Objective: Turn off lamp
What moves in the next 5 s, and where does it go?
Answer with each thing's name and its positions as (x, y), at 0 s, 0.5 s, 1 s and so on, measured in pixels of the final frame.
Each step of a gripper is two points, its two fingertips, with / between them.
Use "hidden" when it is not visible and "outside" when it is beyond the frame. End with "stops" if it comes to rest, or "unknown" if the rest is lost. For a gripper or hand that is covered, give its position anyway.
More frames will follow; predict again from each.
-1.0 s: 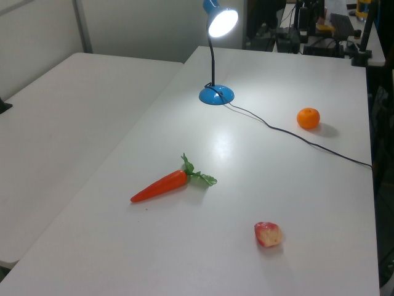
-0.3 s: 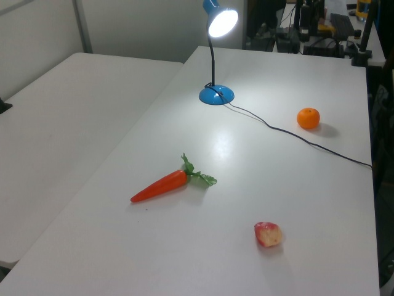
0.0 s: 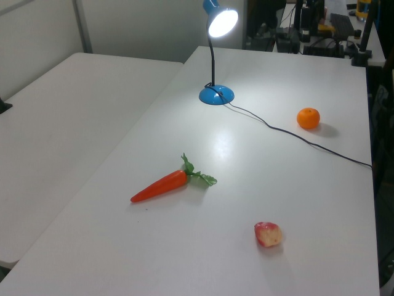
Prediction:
gripper: (314, 35)/(306, 42) (307, 42)/(306, 43) (284, 45)/(282, 46) (259, 62)/(257, 62) (245, 69)/(243, 70) (234, 79)/(232, 80) (229, 84)/(227, 84) (225, 87)/(223, 87) (223, 90)/(221, 91) stops

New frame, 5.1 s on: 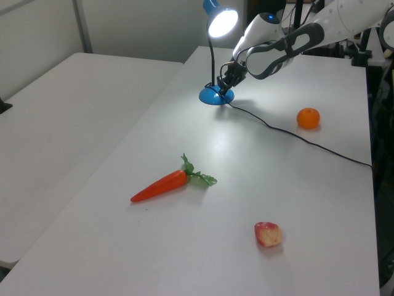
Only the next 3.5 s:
gripper: (223, 93)/(221, 94) (223, 94)/(221, 95) (222, 95)/(221, 96) (227, 95)/(225, 95) (246, 80)/(243, 81) (273, 67)/(268, 71) (283, 55)/(274, 64) (299, 45)/(293, 53)

